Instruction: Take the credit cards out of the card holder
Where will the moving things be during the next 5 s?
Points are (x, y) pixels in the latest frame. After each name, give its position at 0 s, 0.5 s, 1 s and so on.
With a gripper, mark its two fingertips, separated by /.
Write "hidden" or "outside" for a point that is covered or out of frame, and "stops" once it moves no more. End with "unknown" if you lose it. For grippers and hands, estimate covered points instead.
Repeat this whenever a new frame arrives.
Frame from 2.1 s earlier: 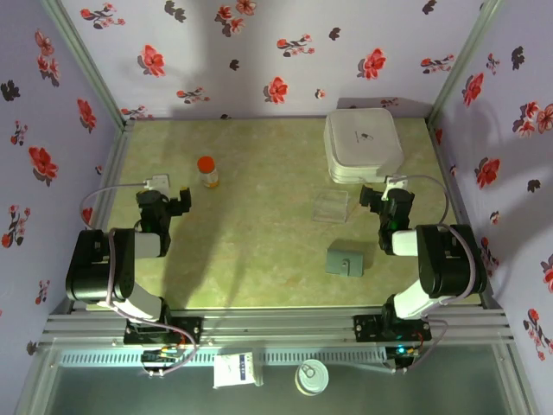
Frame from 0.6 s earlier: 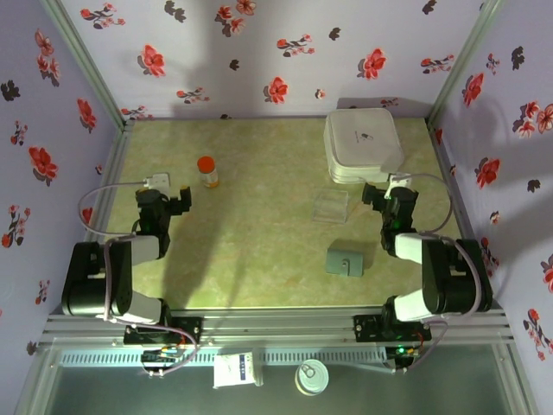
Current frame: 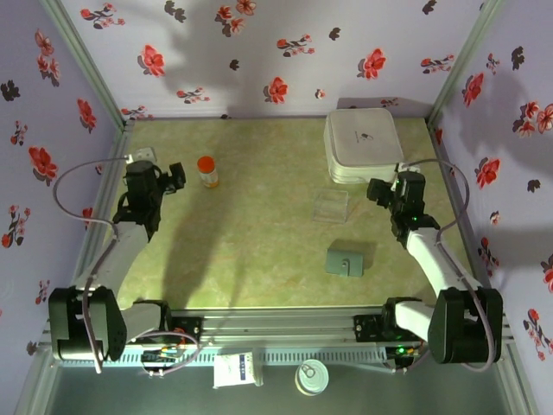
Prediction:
clear plastic tray: (331, 207) (331, 207) (331, 207) (329, 206) (312, 201) (291, 187) (284, 178) stops
robot's left gripper: (139, 173)/(171, 163) (141, 186)/(174, 177) (141, 197)/(174, 190) (138, 200)/(172, 193) (138, 201)/(171, 193) (143, 200)/(175, 193) stops
robot's right gripper: (376, 183)/(402, 189) (351, 197)/(365, 201) (341, 204)/(350, 206) (341, 208)/(345, 209) (326, 200)/(328, 201) (301, 184)/(303, 184) (298, 180)/(301, 180) (300, 181)/(307, 181) (309, 188)/(319, 188) (318, 229)/(331, 229) (320, 272)/(340, 273)

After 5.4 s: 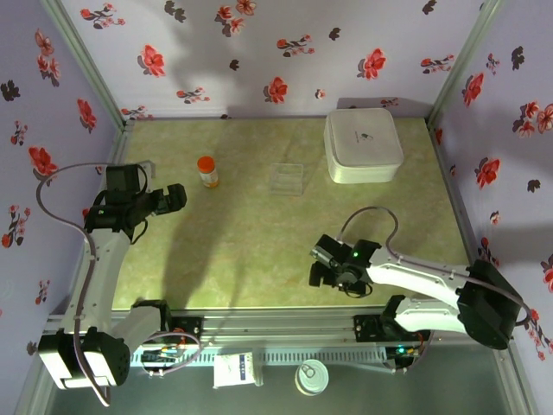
green card holder: (345, 263) (345, 263) (342, 249) (339, 239) (335, 231) (332, 226) (330, 225) (329, 224) (329, 224) (314, 240) (289, 241)
robot's right gripper: (317, 281)/(348, 287) (322, 268)/(351, 278) (325, 258)/(354, 269) (321, 241)/(350, 249) (317, 231)/(345, 239) (319, 222)/(344, 239) (326, 210)/(346, 231) (328, 212)/(345, 231) (330, 214)/(343, 229) (307, 231)/(325, 236) (278, 234)/(297, 232)

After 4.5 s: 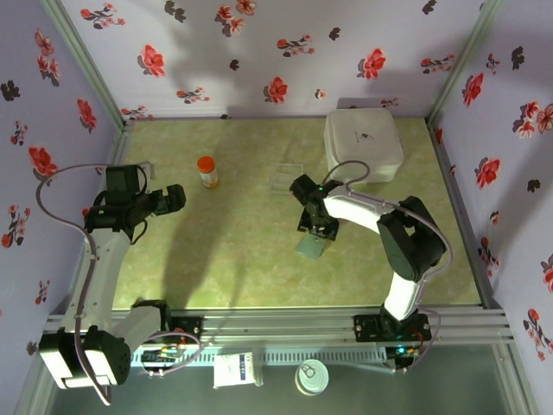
green card holder: (314, 240) (289, 241) (281, 241) (277, 242) stops
robot's left gripper: (142, 200)/(175, 192) (144, 201)/(176, 193) (166, 210)/(196, 201) (203, 224)/(229, 215) (239, 226)/(253, 222) (258, 229)/(261, 228) (259, 231)/(259, 231) (259, 231)/(259, 231) (259, 231)/(259, 231) (260, 233)/(260, 233) (266, 234)/(266, 234)
robot's right gripper: (308, 231)/(326, 236) (279, 234)/(297, 232) (269, 235)/(288, 233) (264, 236)/(290, 233) (275, 234)/(298, 232) (281, 239)/(294, 239) (274, 238)/(284, 237) (275, 242)/(285, 241) (276, 244)/(285, 242) (279, 243)/(281, 243) (280, 243)/(280, 243)

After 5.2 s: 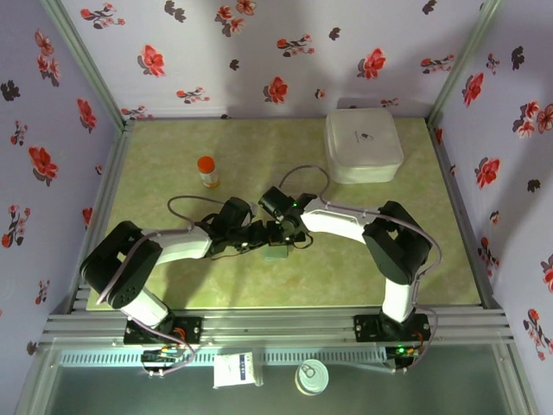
robot's right gripper: (278, 242)/(278, 242) (278, 241)/(278, 241) (282, 240)/(282, 240) (287, 240)/(290, 240) (290, 237)/(298, 238) (284, 236)/(298, 237) (291, 239)/(297, 239) (299, 241)/(299, 241) (300, 239)/(301, 239) (291, 242)/(298, 242) (288, 242)/(292, 243)

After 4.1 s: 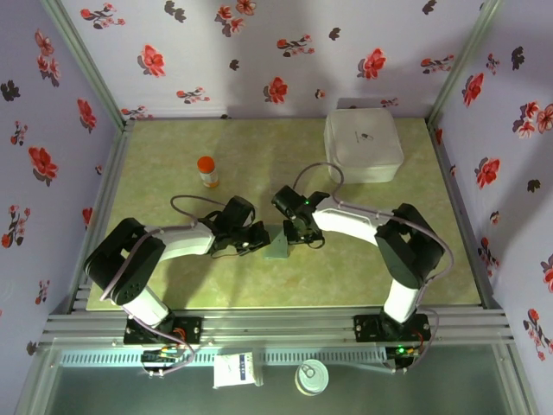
robot's left gripper: (269, 239)/(269, 239) (270, 239)/(270, 239) (270, 239)/(270, 239) (268, 233)/(272, 231) (258, 228)/(263, 226) (255, 228)/(259, 226) (258, 230)/(261, 229) (262, 231)/(263, 231) (263, 236)/(264, 236) (257, 235)/(257, 235) (251, 236)/(251, 236)
robot's right gripper: (297, 239)/(301, 238) (289, 241)/(295, 242) (288, 242)/(291, 243) (292, 242)/(293, 242) (297, 233)/(298, 233) (291, 229)/(292, 229) (288, 229)/(289, 229) (308, 234)/(309, 234) (314, 239)/(315, 239) (301, 238)/(302, 238) (301, 240)/(301, 240)

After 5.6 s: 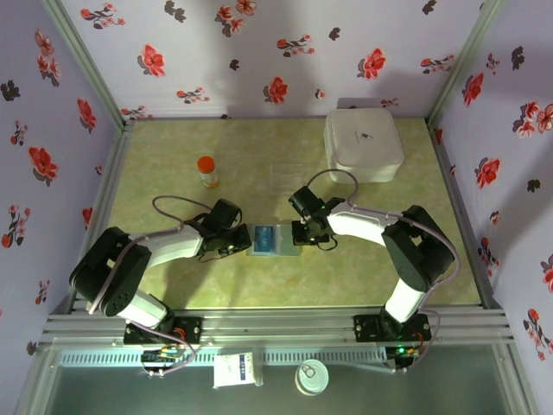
robot's left gripper: (248, 240)/(248, 240) (249, 240)/(249, 240) (249, 240)/(249, 240) (249, 240)/(249, 240) (249, 240)/(249, 240) (249, 240)/(249, 240) (245, 240)/(246, 240) (246, 234)/(252, 231) stops
robot's right gripper: (301, 240)/(301, 240) (301, 240)/(301, 240) (303, 241)/(312, 241) (309, 241)/(321, 241) (311, 241)/(321, 240) (311, 241)/(321, 240) (314, 229)/(324, 228) (280, 230)/(290, 231) (269, 233)/(275, 234) (268, 236)/(272, 237) (268, 237)/(273, 238)

